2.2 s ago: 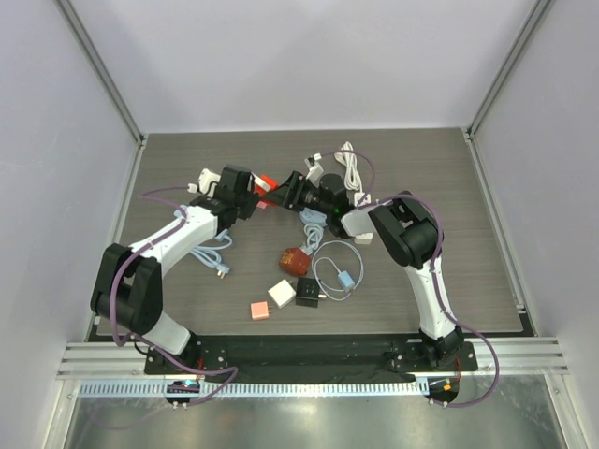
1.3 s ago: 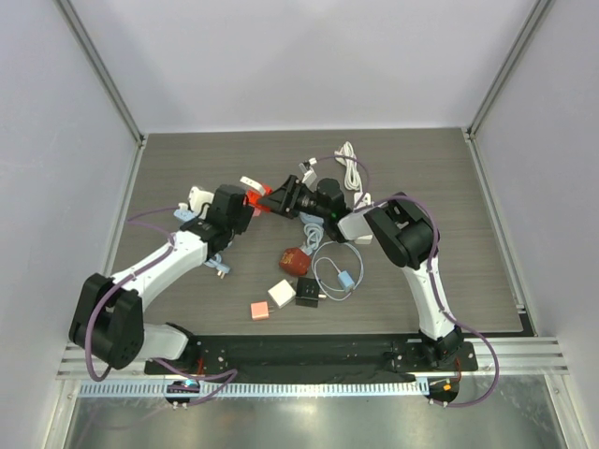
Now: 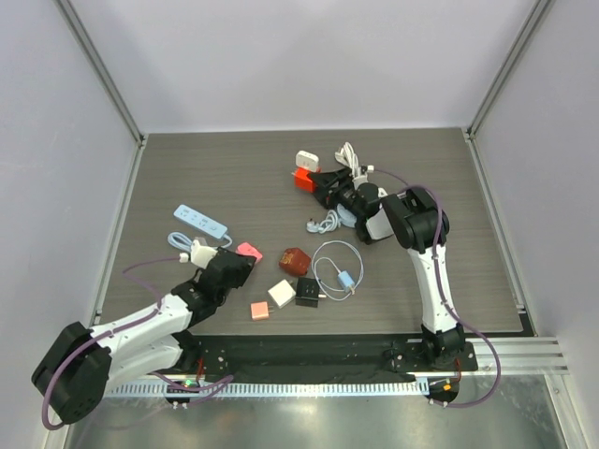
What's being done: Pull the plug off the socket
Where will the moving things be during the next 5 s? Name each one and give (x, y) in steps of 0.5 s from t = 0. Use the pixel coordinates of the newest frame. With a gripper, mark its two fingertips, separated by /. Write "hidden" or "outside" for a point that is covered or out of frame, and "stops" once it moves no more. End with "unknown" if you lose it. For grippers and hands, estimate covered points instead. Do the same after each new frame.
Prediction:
red cube socket: (306, 179) (288, 185) (277, 189) (274, 194) (270, 196) (267, 197) (265, 198) (266, 200) (266, 201) (261, 200) (261, 198)
pink plug adapter: (249, 254) (252, 262) (254, 267) stops
white plug adapter: (307, 160) (285, 170) (271, 177) (266, 184) hidden hidden hidden (258, 191) hidden hidden (259, 205)
robot's left gripper: (250, 260)/(252, 257) (253, 266)/(255, 263) (248, 275)/(261, 262) (248, 210)/(270, 199) (250, 183)/(282, 180) (244, 190)/(275, 188) (246, 193)/(272, 189) (249, 194)/(270, 191) (249, 202)/(269, 196) (242, 203)/(263, 200) (242, 210)/(263, 209)
robot's right gripper: (307, 176)/(309, 187) (289, 186)/(292, 194) (277, 190)/(283, 196) (273, 195)/(280, 199) (268, 198)/(275, 201) (267, 200)/(274, 202) (266, 201)/(273, 204) (266, 202)/(273, 204) (267, 204)/(274, 206) (260, 208)/(268, 207) (258, 203)/(267, 204)

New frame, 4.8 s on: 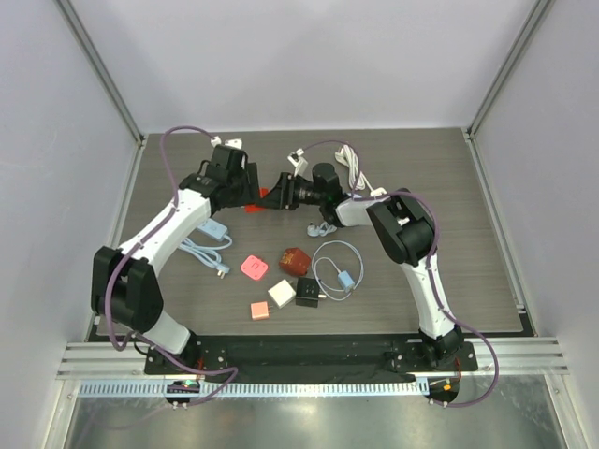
red cube socket: (256, 199) (262, 196) (257, 192) stops
white plug adapter: hidden (258, 207) (254, 214) (258, 226) (260, 241) (272, 234) (274, 237) (277, 241) stops
robot's left gripper: (239, 201)/(260, 199) (244, 210)/(265, 209) (241, 218)/(262, 217) (246, 231)/(267, 230) (250, 246)/(269, 243) (261, 237)/(280, 235) (270, 244)/(290, 244) (265, 234)/(294, 234) (259, 260)/(283, 259) (262, 286)/(272, 286) (269, 289)/(273, 292)
robot's right gripper: (257, 204)/(265, 204) (259, 205)/(268, 206) (254, 196)/(263, 199) (253, 189)/(267, 194) (267, 193)/(287, 196) (309, 203)/(333, 204) (330, 222)/(354, 226) (335, 242)/(357, 249) (354, 248)/(375, 259) (374, 253)/(385, 268) (375, 250)/(382, 266)

